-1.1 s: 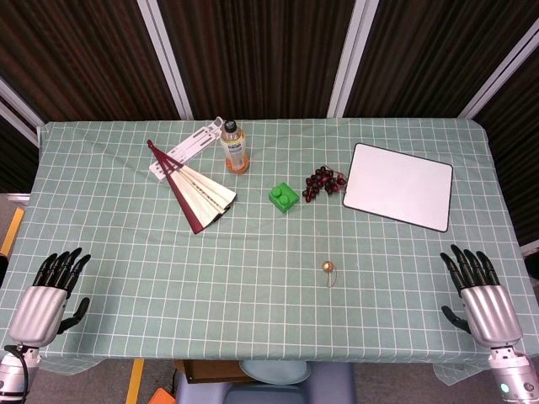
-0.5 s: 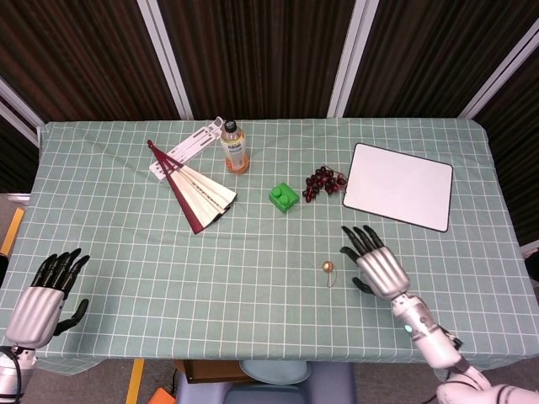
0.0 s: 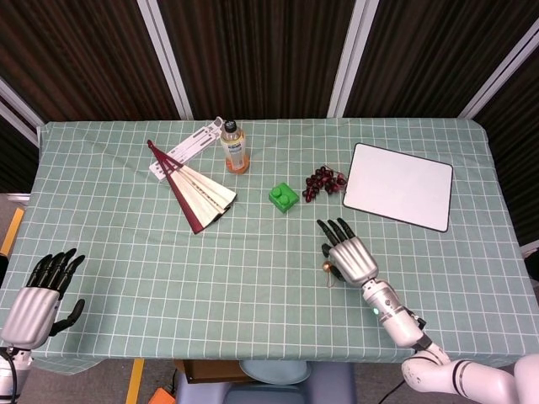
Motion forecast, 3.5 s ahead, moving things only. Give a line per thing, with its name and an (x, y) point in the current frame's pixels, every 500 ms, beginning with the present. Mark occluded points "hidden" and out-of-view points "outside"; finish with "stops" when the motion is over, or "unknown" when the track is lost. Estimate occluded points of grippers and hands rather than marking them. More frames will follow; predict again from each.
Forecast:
small golden bell with string: (328, 267) (328, 267) (327, 266) (331, 264) (337, 261) (332, 263) (328, 268) (326, 275)

